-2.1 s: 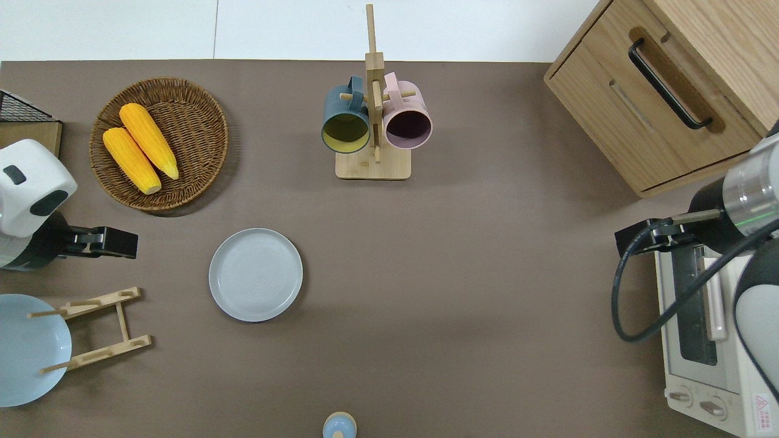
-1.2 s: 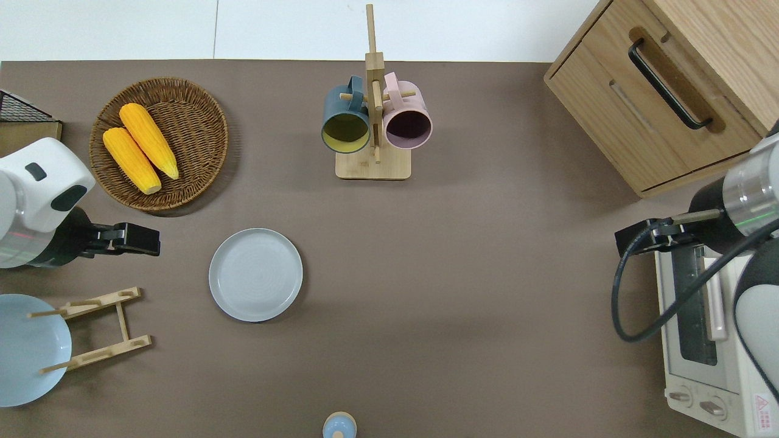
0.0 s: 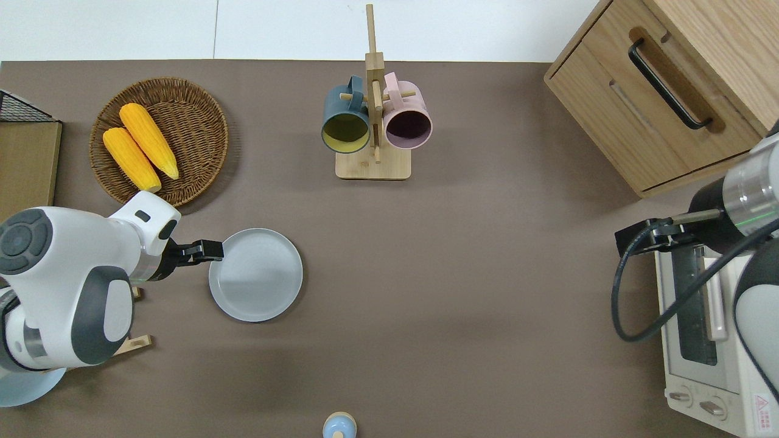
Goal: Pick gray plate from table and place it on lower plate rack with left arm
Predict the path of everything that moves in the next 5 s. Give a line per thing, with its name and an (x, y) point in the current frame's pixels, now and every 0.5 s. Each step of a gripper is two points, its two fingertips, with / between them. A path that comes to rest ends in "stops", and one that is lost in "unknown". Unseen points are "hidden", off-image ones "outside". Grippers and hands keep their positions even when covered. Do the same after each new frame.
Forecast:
gray plate: (256, 275) (256, 275) (256, 275) (259, 273) (264, 269) (267, 265) (267, 265) (267, 265) (266, 264) (263, 259) (257, 254)
robot's left gripper: (218, 257)/(173, 268) (237, 259)/(195, 270) (240, 262)/(199, 274) (239, 268)/(210, 276) (228, 270)/(220, 272) (227, 270)/(224, 271) (227, 270)/(224, 271) (227, 270)/(224, 271) (227, 270)/(224, 271) (223, 265)/(220, 266) (212, 263)/(211, 263)

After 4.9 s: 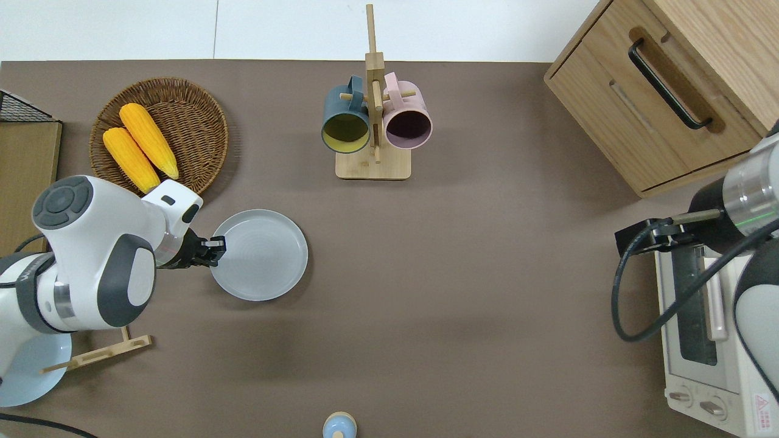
gray plate: (259, 254) (232, 258) (194, 266) (140, 283) (83, 296) (47, 302) (43, 312) (62, 317) (73, 318) (83, 320) (77, 321)
robot's left gripper: (215, 263)/(213, 263) (191, 264)/(189, 265) (144, 270)/(142, 271) (83, 286)/(81, 286) (20, 297)/(16, 297) outside outside (1, 320)/outside (16, 323)/(13, 323) (32, 324)/(29, 325) (23, 325)/(20, 325)

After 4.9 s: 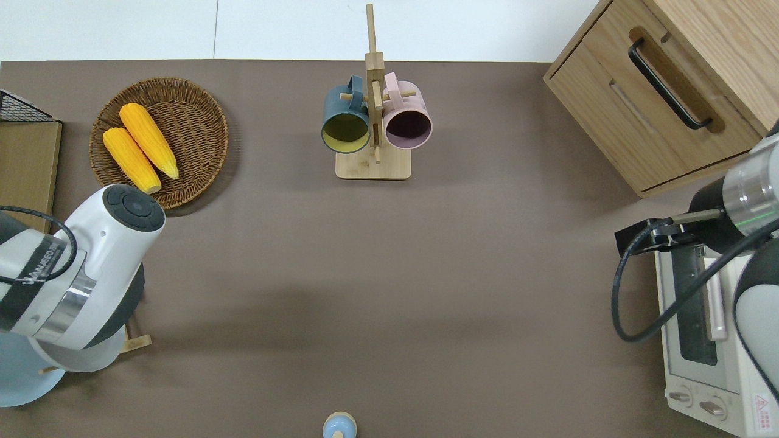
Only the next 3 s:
robot's left gripper: (23, 324)/(20, 324) (39, 328)/(32, 329) (68, 318)/outside (89, 287)/(14, 295) (141, 265)/(74, 275) (177, 229)/(117, 238) (187, 222)/(127, 230)

